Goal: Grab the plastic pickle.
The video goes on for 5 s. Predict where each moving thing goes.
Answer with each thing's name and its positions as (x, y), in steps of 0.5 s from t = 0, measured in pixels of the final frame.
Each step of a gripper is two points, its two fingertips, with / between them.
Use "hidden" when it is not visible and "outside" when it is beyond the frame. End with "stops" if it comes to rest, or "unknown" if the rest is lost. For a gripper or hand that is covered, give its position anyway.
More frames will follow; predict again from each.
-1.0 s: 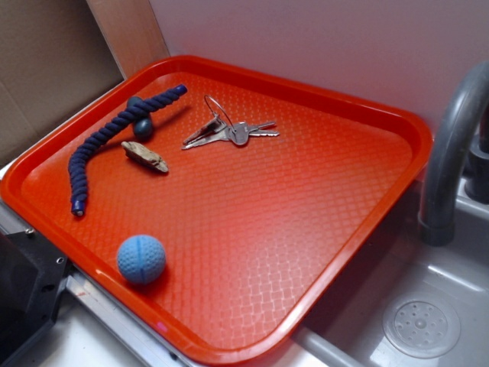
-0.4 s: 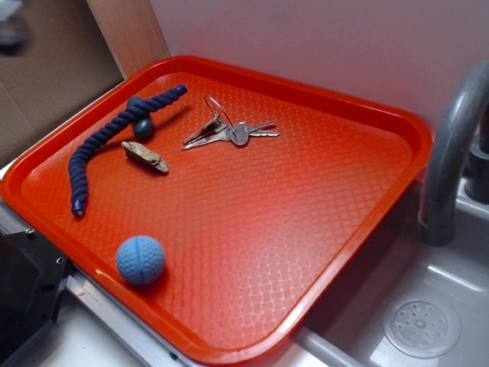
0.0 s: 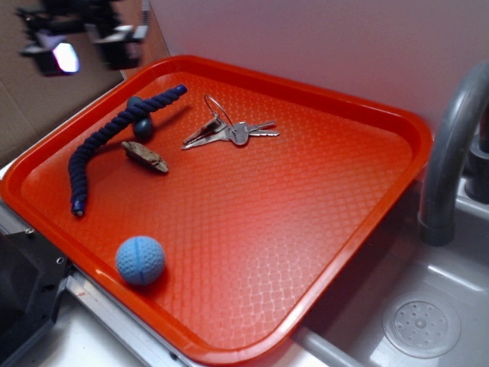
dark green plastic pickle: (140, 118) (141, 118) (143, 119) (144, 119) (136, 131) (124, 145) (122, 148) (122, 149) (119, 151) (113, 156) (112, 158)
dark blue rope: (104, 136) (103, 139) (102, 141) (102, 144) (93, 156) (82, 170) (79, 173) (80, 172) (80, 167) (80, 172) (80, 173)
brown piece of wood: (145, 157) (145, 157) (145, 157) (145, 157) (141, 162) (136, 167) stops
robot's right gripper: (72, 68)/(124, 61) (121, 113)/(169, 98) (130, 127)/(178, 115) (129, 135)/(178, 124) (110, 112)/(161, 99) (87, 66)/(137, 44) (88, 75)/(138, 57) (91, 103)/(141, 91) (92, 127)/(143, 118) (98, 140)/(148, 134) (103, 148)/(152, 144)

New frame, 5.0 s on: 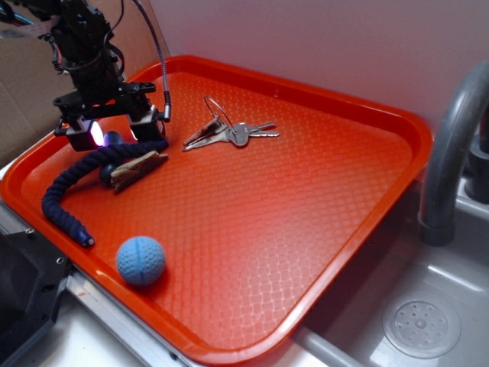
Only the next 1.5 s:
robot's right gripper: (103, 148)/(152, 144) (111, 153)/(149, 151) (117, 153)/(146, 152) (113, 150)/(142, 150)

